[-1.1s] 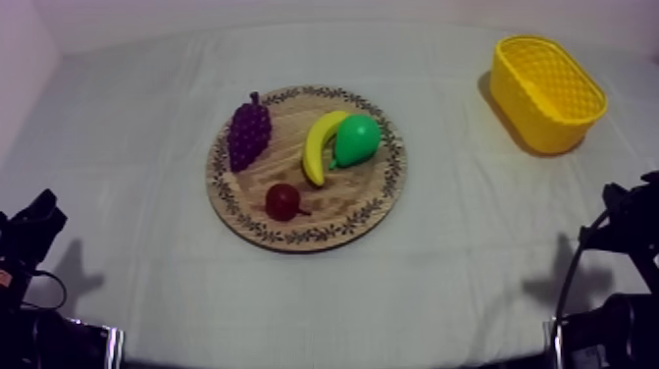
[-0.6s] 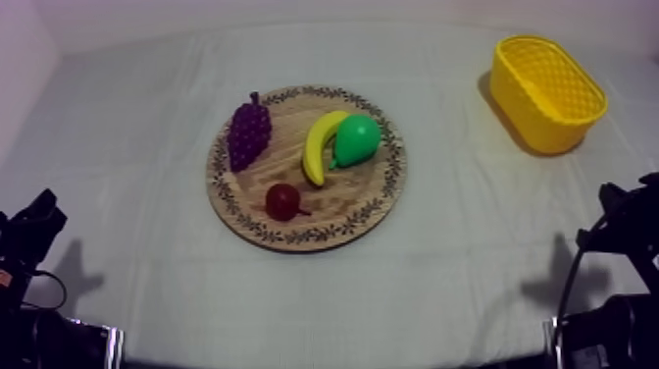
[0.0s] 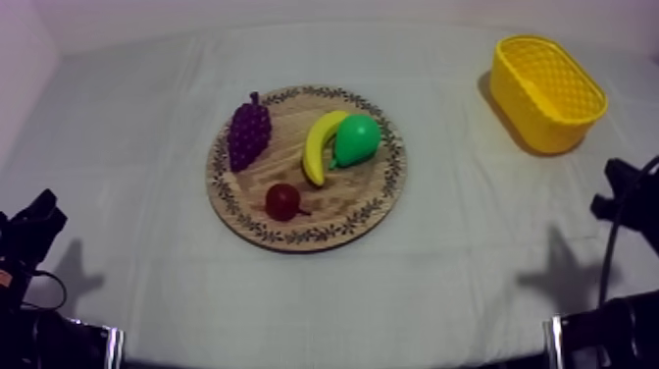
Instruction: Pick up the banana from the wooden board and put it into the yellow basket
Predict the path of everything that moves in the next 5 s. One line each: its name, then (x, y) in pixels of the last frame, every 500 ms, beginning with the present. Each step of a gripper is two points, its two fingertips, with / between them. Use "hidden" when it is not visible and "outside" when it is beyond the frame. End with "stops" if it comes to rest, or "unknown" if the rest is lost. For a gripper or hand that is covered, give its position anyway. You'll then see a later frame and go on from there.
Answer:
robot's right gripper: (610, 166)/(611, 166) (595, 48)/(595, 48) outside (358, 31)/(359, 31) (336, 115)/(345, 113) (315, 126)/(373, 107) (308, 122)/(367, 111) (291, 144)/(346, 131) (285, 145)/(335, 134) (291, 150)/(340, 142) (290, 156)/(335, 148)

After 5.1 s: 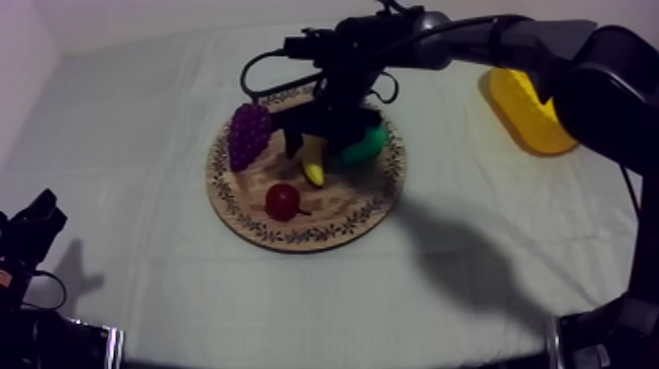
yellow banana: (319, 143) (315, 142) (322, 106) (389, 47) (528, 32) (569, 58) (571, 82) (553, 88) (542, 101) stops
robot's right gripper: (290, 154)/(334, 146) (302, 151)/(323, 147) (291, 122)/(311, 118) (373, 20)/(394, 20) (525, 17)/(542, 20) (572, 68)/(587, 70) (564, 79)/(580, 81) (541, 83)/(564, 83) (577, 79)/(579, 80) (605, 119)/(606, 119) (612, 196)/(613, 196)

